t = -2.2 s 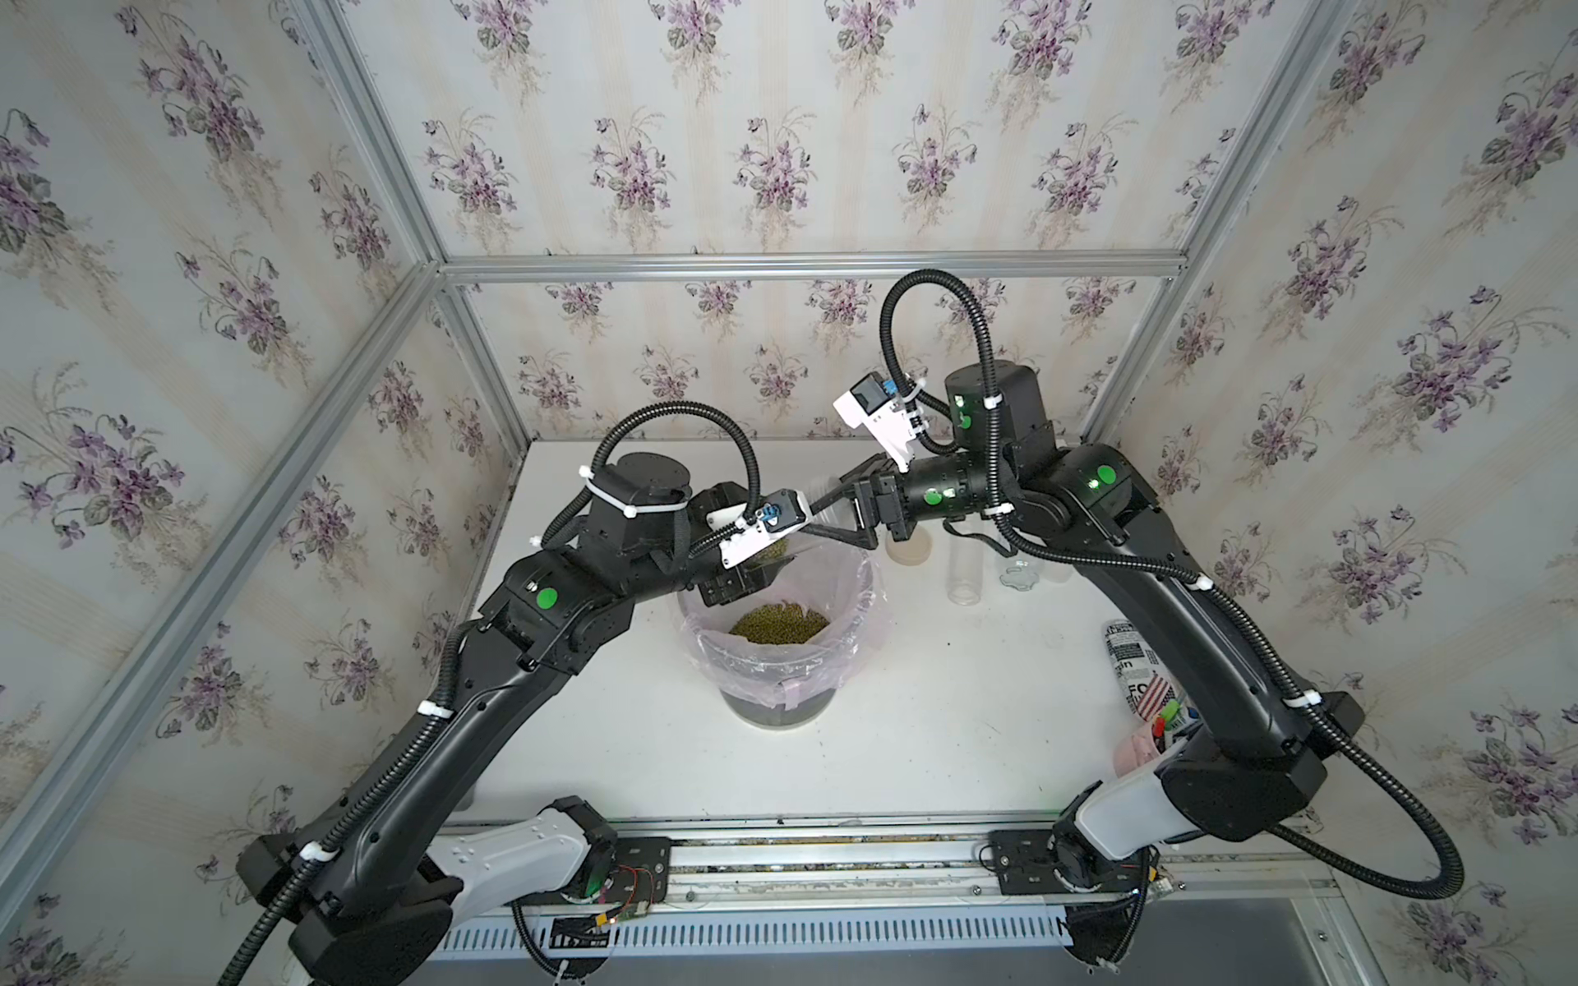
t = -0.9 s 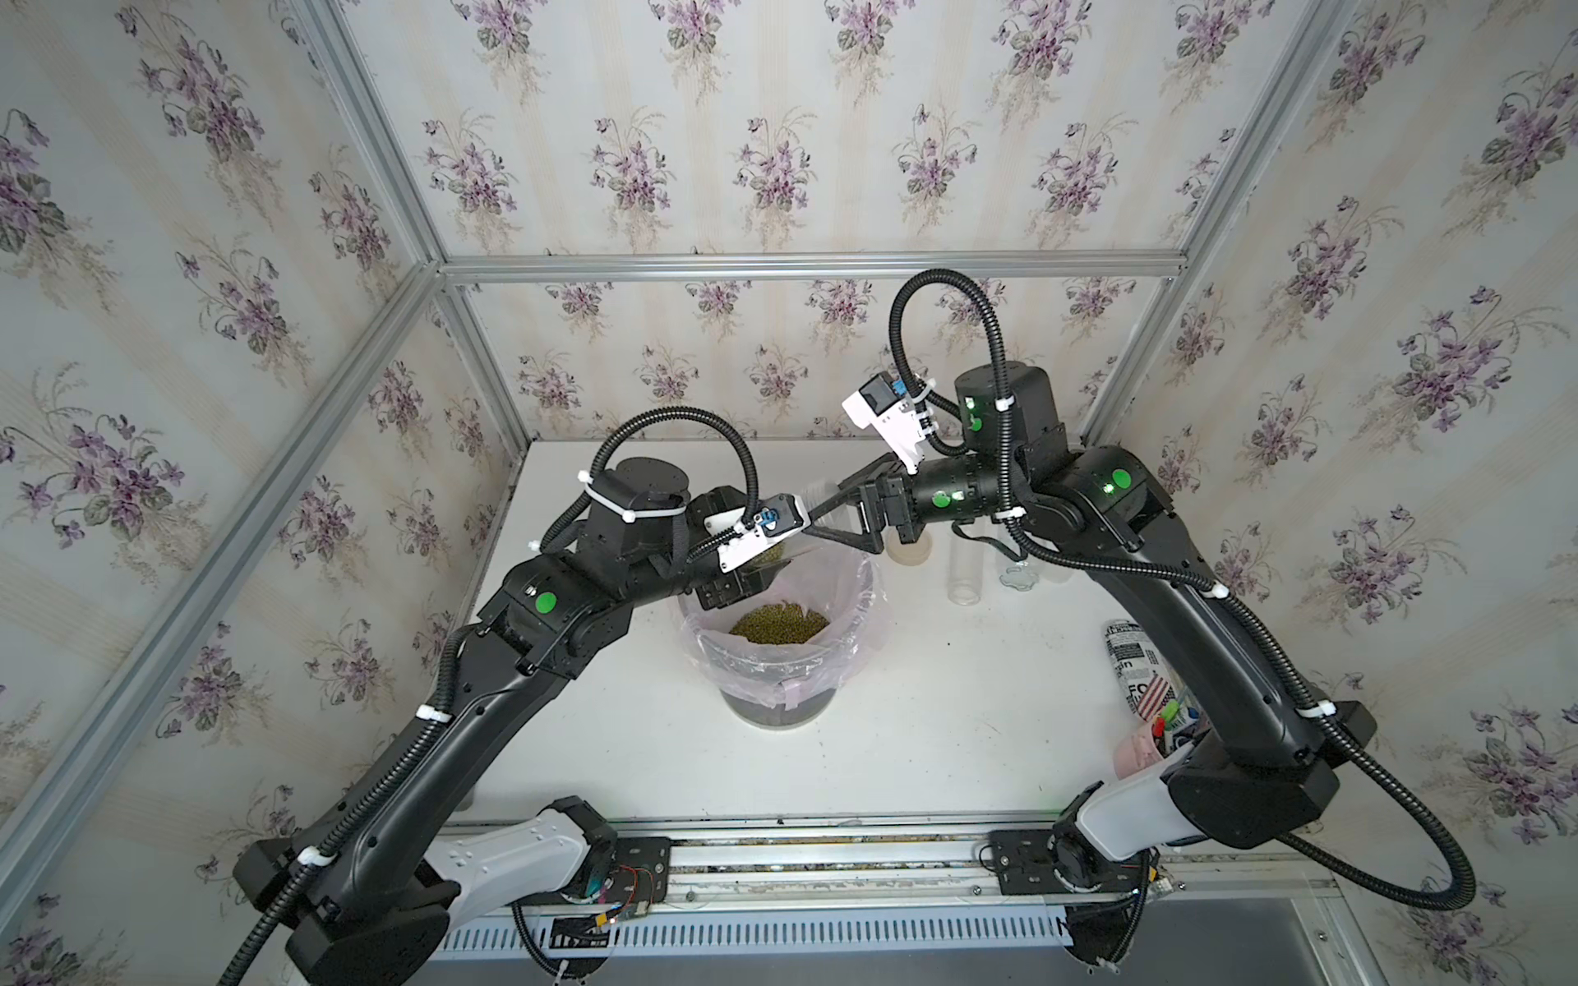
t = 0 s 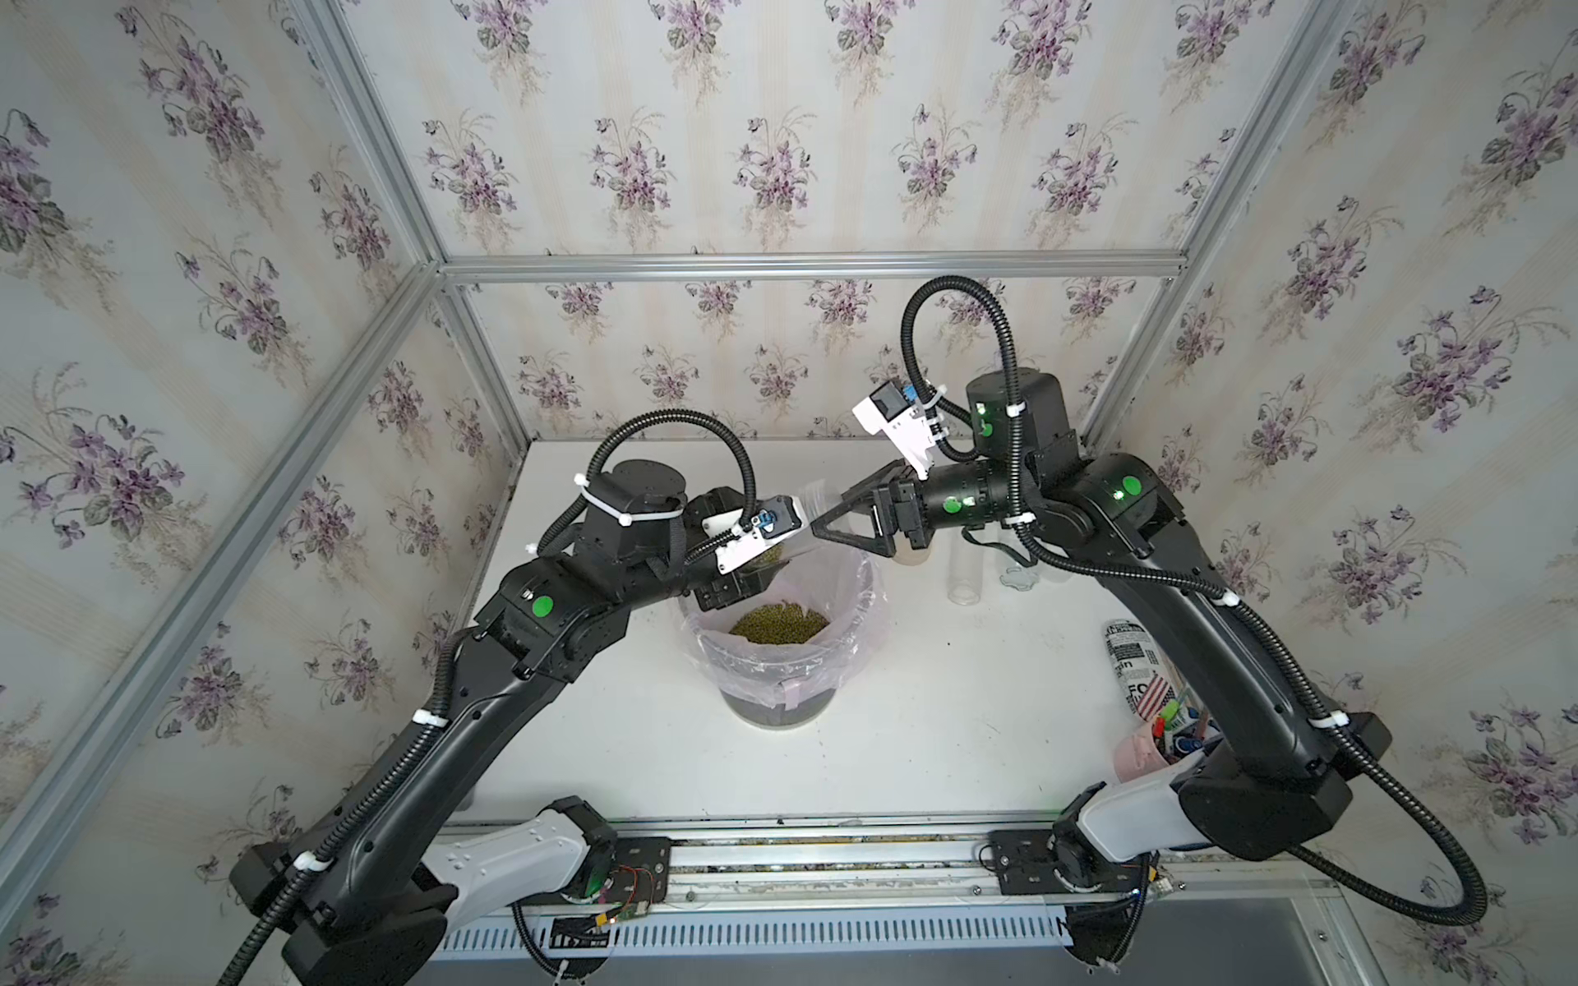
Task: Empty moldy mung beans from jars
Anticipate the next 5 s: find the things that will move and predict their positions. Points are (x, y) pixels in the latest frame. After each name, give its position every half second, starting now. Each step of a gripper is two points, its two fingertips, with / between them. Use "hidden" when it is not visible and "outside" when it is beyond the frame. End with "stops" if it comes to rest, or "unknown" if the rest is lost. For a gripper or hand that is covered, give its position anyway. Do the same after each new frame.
translucent jar lid: (819, 503) (819, 503) (819, 503) (819, 503) (824, 506) (834, 514) (839, 518) (848, 520) (858, 508) (877, 479) (898, 440)
robot's right gripper: (817, 526)/(840, 503) (819, 522)/(839, 501) (820, 521)/(835, 506) (822, 518)/(837, 504) (828, 520)/(841, 503) (839, 539)/(848, 507) (844, 546)/(846, 507) (861, 553)/(856, 510) (867, 541)/(865, 500) (878, 503)/(886, 469) (888, 451)/(912, 434)

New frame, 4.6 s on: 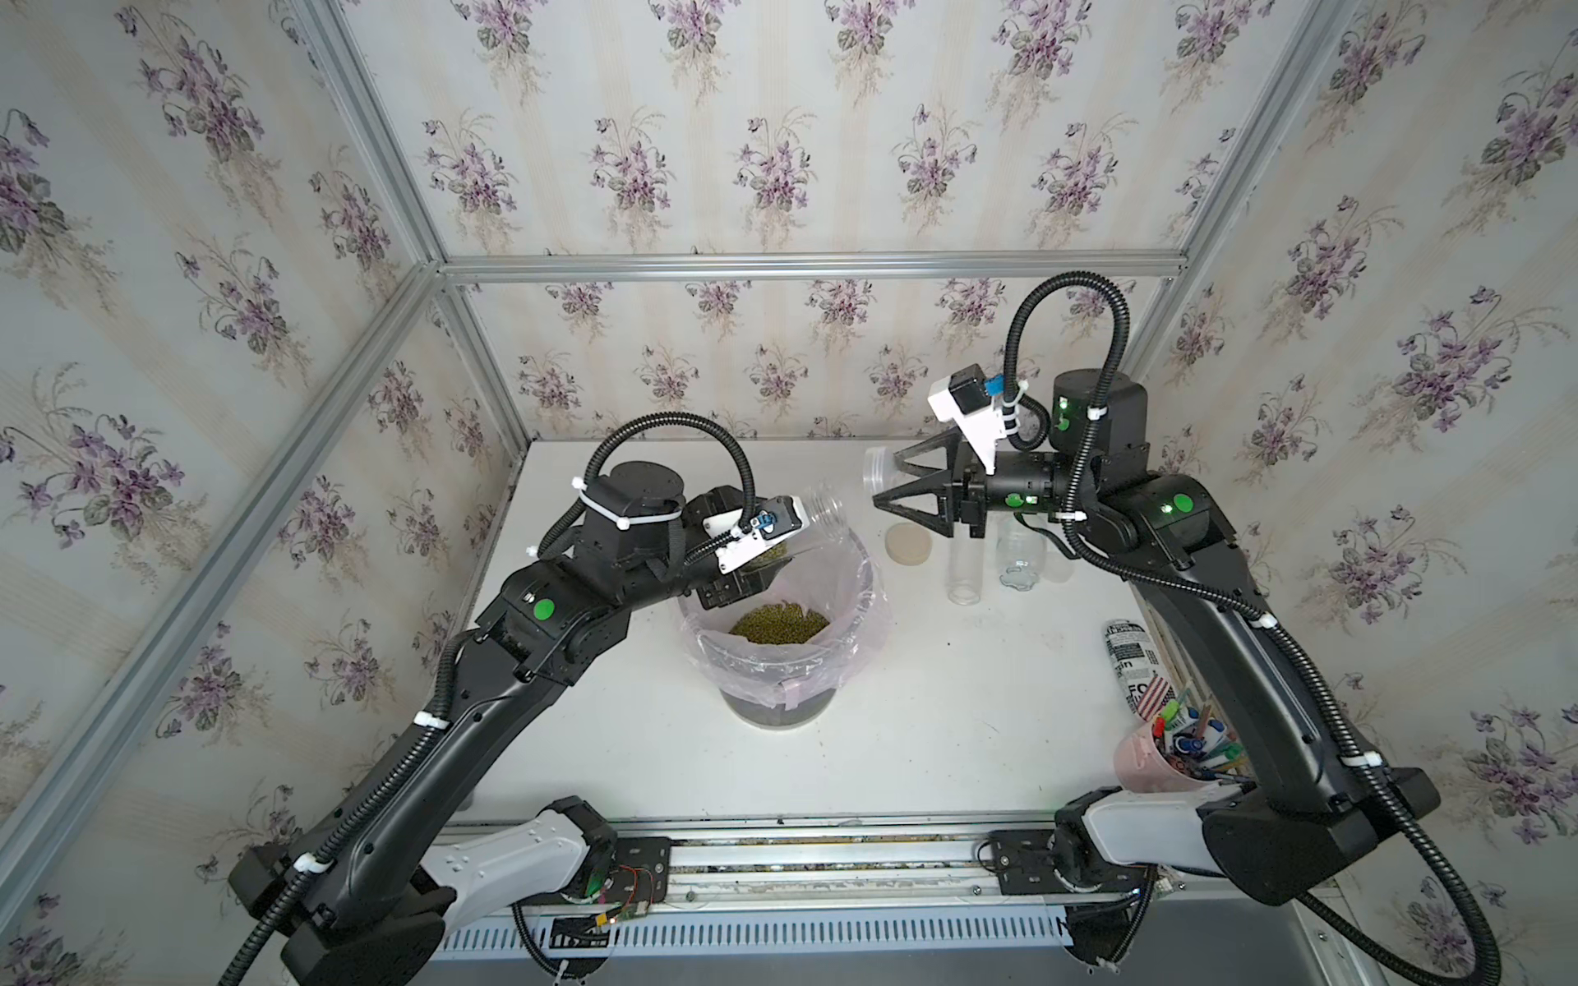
translucent jar lid: (880, 473) (902, 431) (927, 434) (951, 444) (955, 457) (951, 487) (934, 527) (914, 559) (910, 575) stops
robot's right gripper: (879, 495)/(890, 463) (892, 447)/(918, 433) (913, 446)/(944, 436) (941, 454)/(973, 453) (947, 460)/(978, 462) (946, 494)/(979, 497) (926, 531)/(959, 535) (901, 566)/(935, 567) (898, 579)/(931, 577) stops

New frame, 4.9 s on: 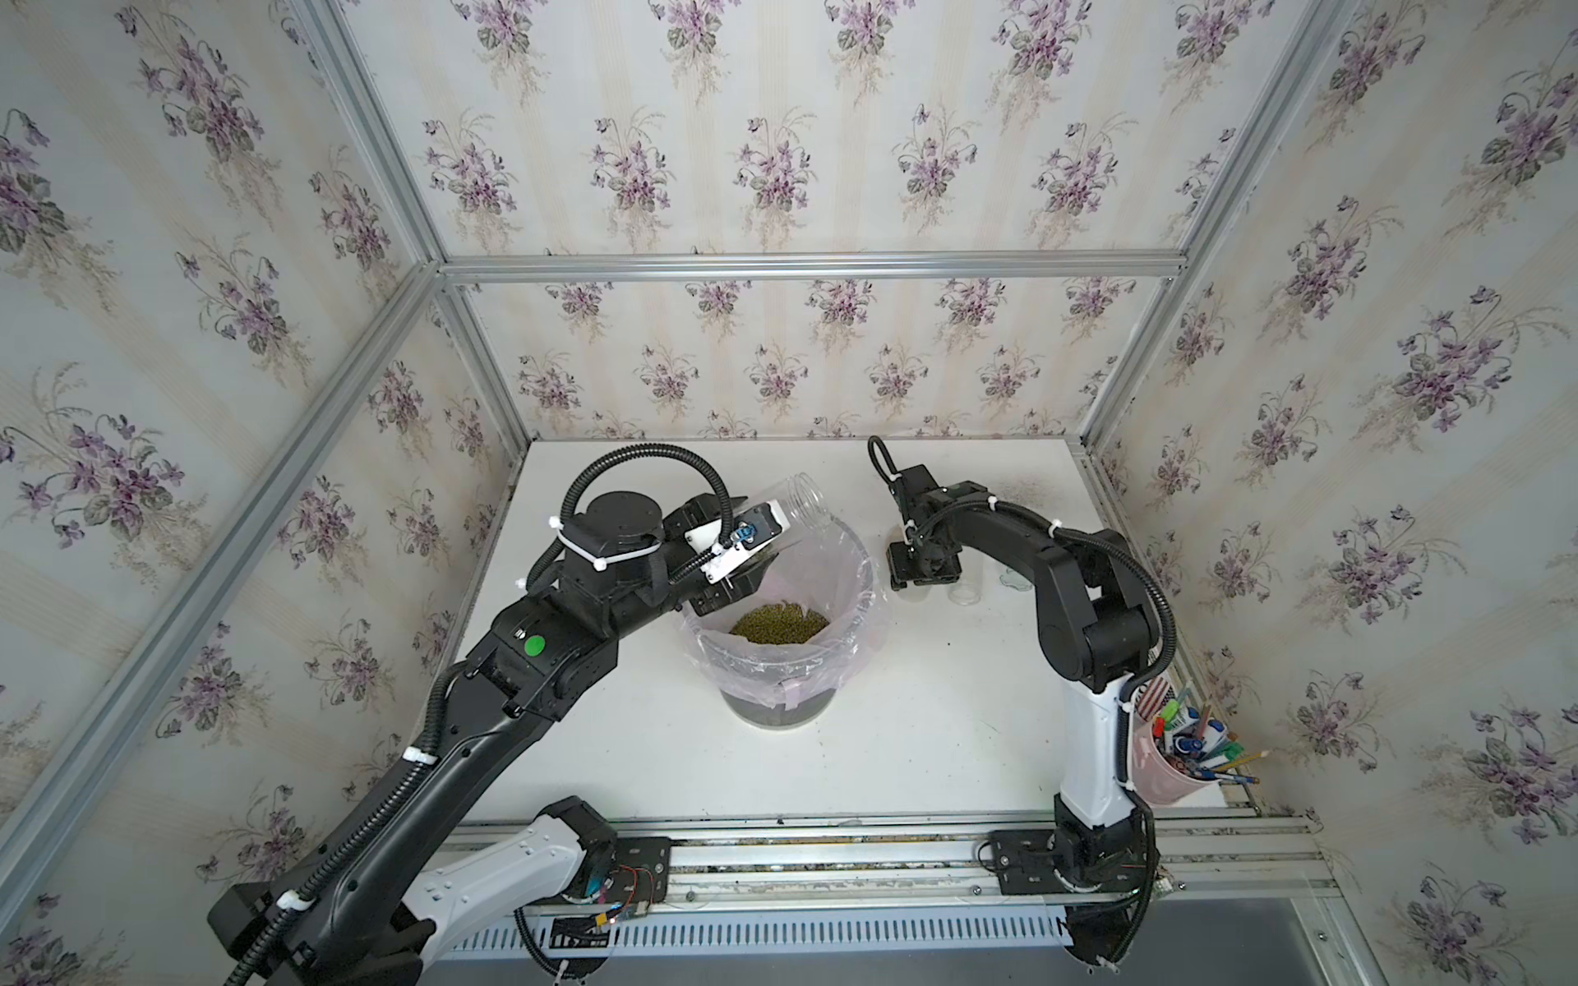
clear plastic jar: (769, 525) (769, 525) (768, 525) (764, 524) (748, 512) (724, 494) (702, 487) (683, 495) (688, 525) (700, 535) (705, 540)
robot's left gripper: (746, 502)/(774, 552) (746, 501)/(774, 551) (745, 501)/(772, 550) (742, 501)/(770, 551) (732, 490)/(761, 538) (706, 469)/(736, 514) (670, 463)/(701, 508) (655, 477)/(683, 521) (655, 494)/(676, 540) (673, 495)/(681, 543) (685, 499)/(687, 546)
robot's right gripper: (898, 584)/(931, 581) (894, 583)/(934, 579) (890, 555)/(931, 551) (906, 508)/(952, 506) (929, 474)/(975, 476) (938, 471)/(984, 471) (946, 475)/(993, 475) (948, 479)/(995, 479) (948, 482)/(996, 482) stops

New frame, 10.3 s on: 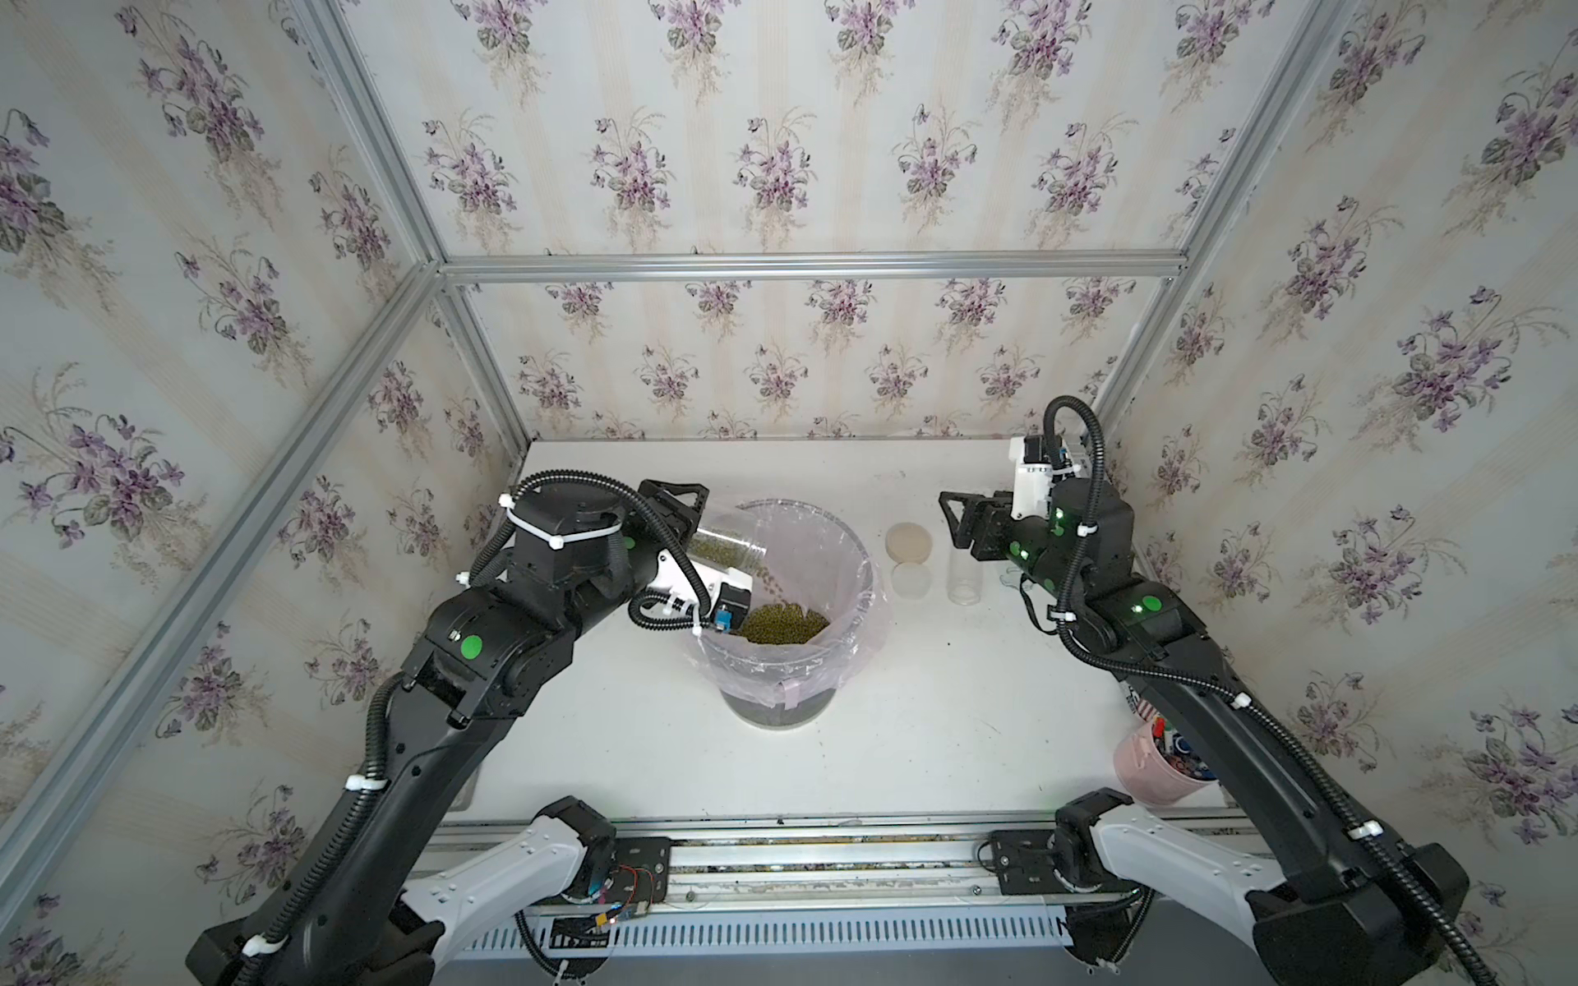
robot's left gripper: (703, 491)/(685, 535) (701, 492)/(682, 535) (701, 492)/(681, 535) (701, 490)/(681, 534) (705, 482)/(685, 526) (708, 483)/(687, 526) (716, 486)/(691, 526) (715, 485)/(690, 525) (720, 486)/(691, 523) (727, 493)/(693, 527) (735, 505)/(697, 536)

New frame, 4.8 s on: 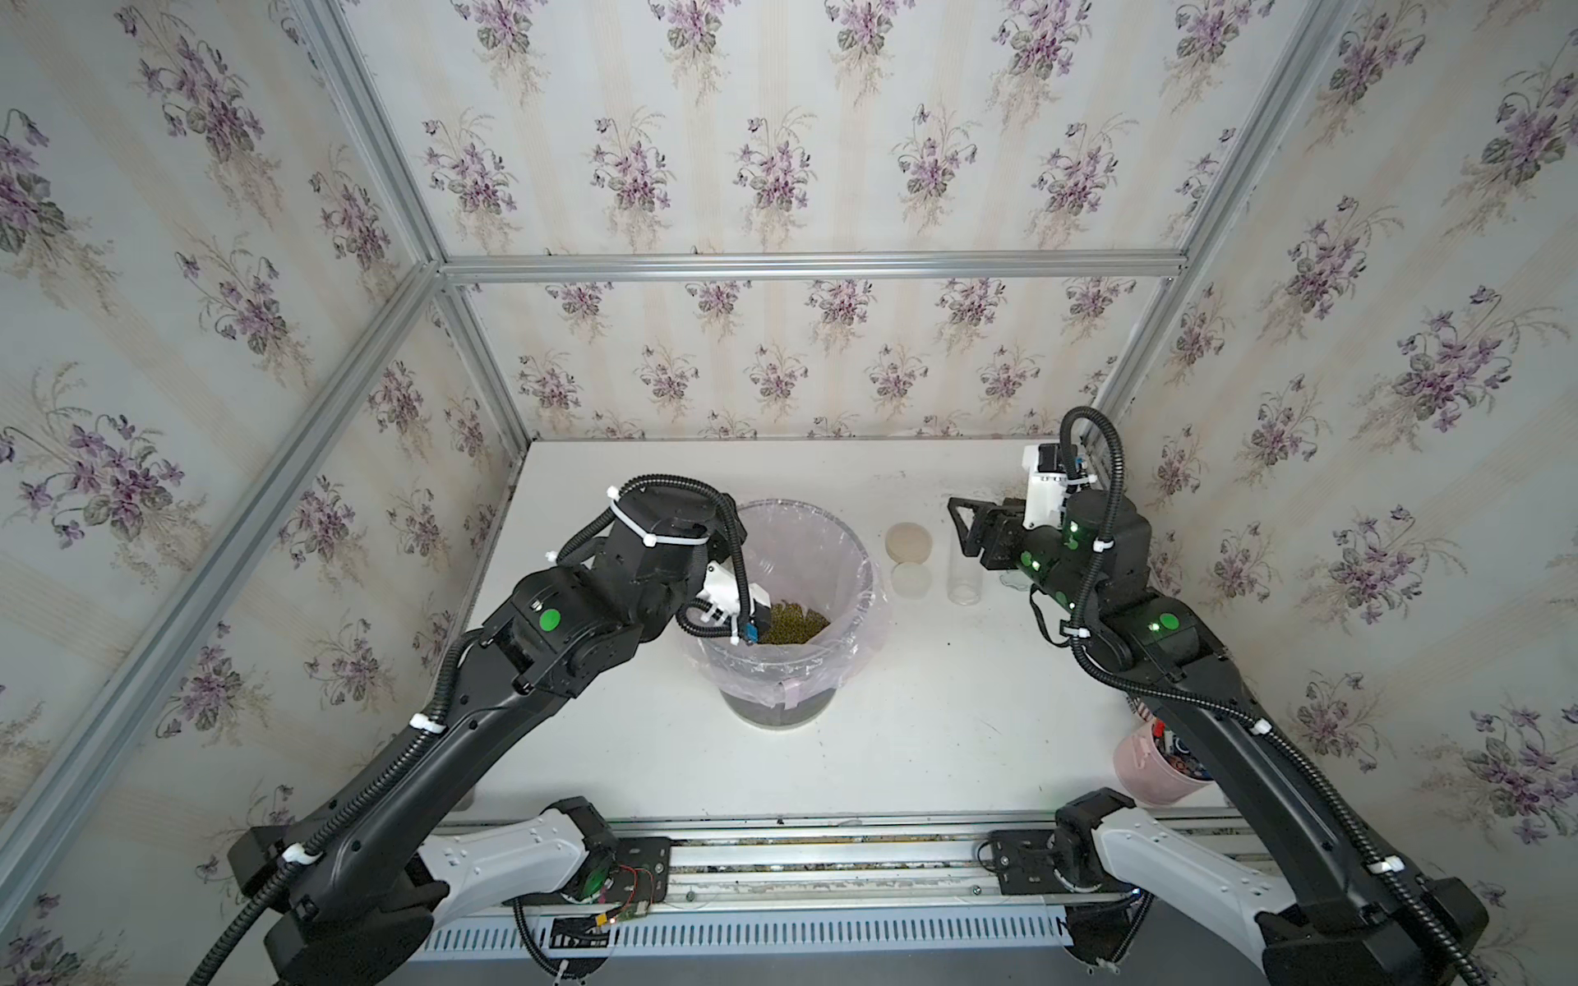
clear plastic jar: (727, 562) (730, 567) (730, 566) (731, 561) (738, 536) (733, 513) (724, 500) (714, 495) (712, 485) (730, 479) (745, 473)
robot's left gripper: (729, 501)/(692, 533) (738, 502)/(699, 532) (728, 497)/(691, 529) (729, 496)/(693, 529) (730, 485)/(705, 526) (711, 477)/(711, 529) (714, 478)/(736, 531) (676, 480)/(711, 524) (698, 473)/(732, 513) (723, 467)/(754, 508) (747, 475)/(771, 516)
robot's right gripper: (955, 501)/(1003, 503) (957, 501)/(1005, 502) (956, 503)/(1004, 504) (955, 503)/(1003, 505) (954, 503)/(1002, 504) (952, 495)/(1001, 497) (939, 490)/(983, 489) (937, 488)/(980, 487) (925, 488)/(961, 482) (905, 501)/(927, 481) (867, 505)/(872, 473)

